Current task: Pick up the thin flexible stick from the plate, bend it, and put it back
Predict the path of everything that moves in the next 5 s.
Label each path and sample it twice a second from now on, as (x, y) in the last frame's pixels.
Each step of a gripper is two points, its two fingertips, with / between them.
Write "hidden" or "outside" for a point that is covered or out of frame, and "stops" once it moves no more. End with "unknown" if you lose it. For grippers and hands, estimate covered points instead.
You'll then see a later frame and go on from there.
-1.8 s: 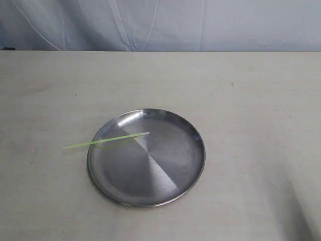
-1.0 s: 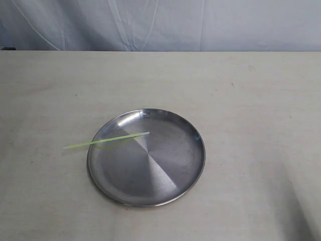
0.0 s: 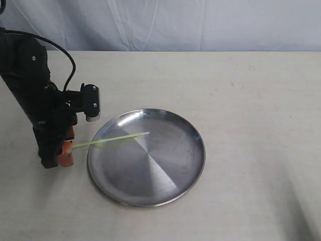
thin green glow stick: (106, 140) (106, 140) (110, 133) (118, 125) (129, 125) (132, 129) (133, 127) (137, 123) (138, 121) (143, 114) (141, 110)
robot's left gripper: (70, 140)/(68, 166) (80, 139)/(79, 163) (82, 147)/(82, 149) (83, 138)/(84, 140) (111, 158)/(112, 160) (112, 163)/(112, 165) (114, 164)/(114, 166) (121, 160)/(121, 162) (121, 160)/(122, 162) (127, 154)/(128, 155) (128, 152)/(129, 153)
robot's right gripper: outside outside outside outside outside outside outside outside (242, 68)/(245, 80) (187, 53)/(203, 70) (134, 75)/(148, 83)

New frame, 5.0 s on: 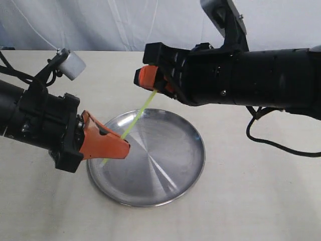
thin green glow stick: (141, 110) (143, 105) (150, 97) (156, 88) (161, 83) (160, 83) (158, 85) (156, 87) (155, 92) (154, 99) (155, 104)
robot's left gripper: (128, 152)/(129, 153) (131, 148)/(132, 150) (143, 136)/(143, 137) (149, 119)/(149, 120) (153, 98)/(153, 99) (155, 97)/(155, 99) (155, 97)/(156, 99) (153, 86)/(154, 87) (145, 71)/(145, 71) (138, 112)/(138, 112) (130, 139)/(137, 146)
robot's right gripper: (134, 75)/(148, 83) (138, 77)/(139, 78) (143, 71)/(144, 71) (149, 69)/(150, 69) (152, 68)/(153, 68) (148, 70)/(149, 70) (138, 73)/(139, 74) (140, 76)/(141, 77) (130, 83)/(131, 83) (149, 69)/(150, 69) (146, 73)/(147, 74)

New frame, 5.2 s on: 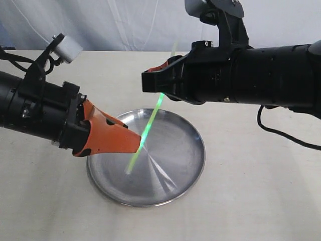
thin green glow stick: (156, 108) (142, 111) (140, 102) (149, 88) (158, 75) (159, 73) (157, 75) (156, 90) (156, 110) (155, 129) (147, 140)
robot's left gripper: (129, 136)/(141, 148) (129, 136)/(141, 147) (137, 133)/(138, 134) (139, 111)/(140, 112) (139, 73)/(140, 73) (138, 67)/(140, 67) (136, 66)/(138, 66) (135, 65)/(137, 65) (127, 112)/(129, 112) (73, 130)/(88, 134) (10, 82)/(11, 82)
robot's right gripper: (145, 79)/(146, 79) (131, 77)/(132, 77) (128, 73)/(129, 73) (142, 65)/(143, 65) (152, 62)/(153, 62) (148, 64)/(149, 64) (145, 67)/(146, 67) (144, 68)/(145, 68) (148, 70)/(149, 69) (161, 101)/(164, 101) (166, 52)/(167, 52)

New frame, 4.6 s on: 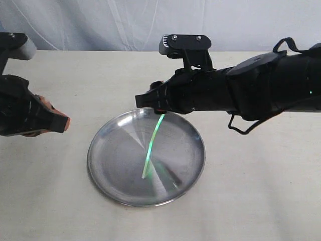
thin green glow stick: (155, 133) (145, 141) (136, 148) stops
robot's left gripper: (67, 125)/(75, 127) outside outside outside outside outside outside outside outside outside outside
robot's right gripper: (152, 101)/(166, 99) (179, 43)/(179, 43) (281, 44)/(281, 44) outside outside outside outside outside stops

